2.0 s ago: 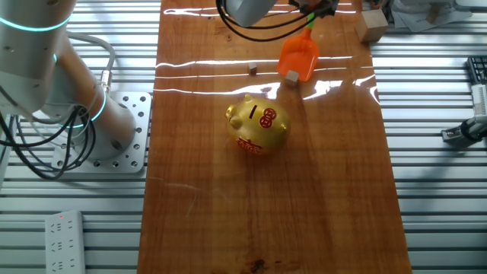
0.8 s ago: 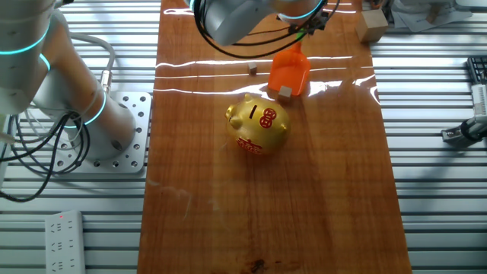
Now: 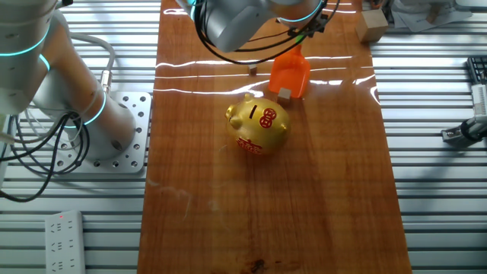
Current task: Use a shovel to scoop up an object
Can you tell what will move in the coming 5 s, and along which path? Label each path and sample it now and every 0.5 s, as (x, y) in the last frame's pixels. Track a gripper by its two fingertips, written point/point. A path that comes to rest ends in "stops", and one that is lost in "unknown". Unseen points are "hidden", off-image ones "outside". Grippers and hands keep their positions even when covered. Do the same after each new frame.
orange toy shovel with green handle: (291, 70) (291, 73) (290, 76) (288, 78) (287, 81) (287, 84) (286, 88) (284, 92) stops
small wooden cube: (284, 96) (284, 99) (283, 102) (283, 104) (284, 106) (284, 109) (283, 112) stops
gripper: (299, 28)/(304, 30) (298, 32)/(303, 33) (295, 34)/(301, 35) (294, 37)/(300, 38) (293, 41)/(298, 42) (291, 44)/(297, 45) (289, 47)/(295, 48) (287, 50)/(292, 51) (286, 53)/(291, 54) stops

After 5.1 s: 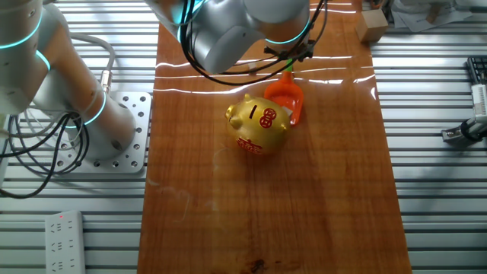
orange toy shovel with green handle: (285, 94) (289, 91) (293, 78) (299, 62) (304, 49) (305, 39) (305, 29) (305, 22) (304, 22) (305, 16) (305, 12)
small wooden cube: (286, 113) (290, 109) (294, 96) (302, 77) (308, 62) (309, 52) (309, 41) (310, 35) (310, 34) (310, 29) (310, 23)
gripper: (287, 57)/(292, 57) (292, 53)/(297, 53) (297, 40)/(303, 40) (306, 25)/(311, 26) (310, 12)/(316, 13) (314, 1)/(318, 2) outside outside outside outside outside

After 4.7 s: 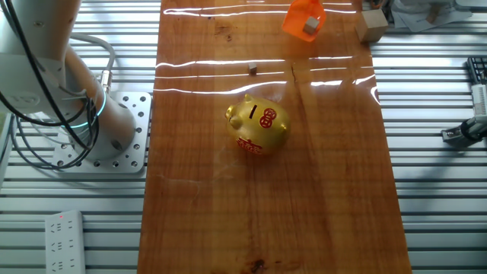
orange toy shovel with green handle: (306, 14) (304, 11) (301, 11) (298, 8) (296, 3) (292, 6) (289, 5) (287, 5) (290, 5) (292, 6) (291, 16)
small wooden cube: (311, 25) (309, 22) (305, 22) (301, 19) (299, 15) (296, 11) (293, 9) (290, 7) (294, 9) (295, 20) (295, 31)

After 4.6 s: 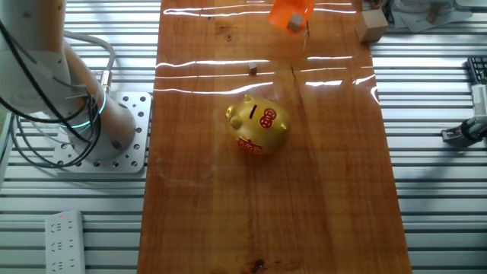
orange toy shovel with green handle: (292, 7) (291, 19) (289, 30) (288, 39) stops
small wooden cube: (295, 22) (294, 33) (293, 43) (293, 51) (292, 51) (293, 42) (292, 39) stops
gripper: outside outside (299, 4)/(304, 5) (298, 11)/(303, 12) (297, 12)/(302, 13) (297, 12)/(303, 13) (290, 10)/(309, 13) (283, 5)/(316, 12) (289, 5)/(320, 15) (296, 10)/(319, 26) (296, 22)/(309, 43)

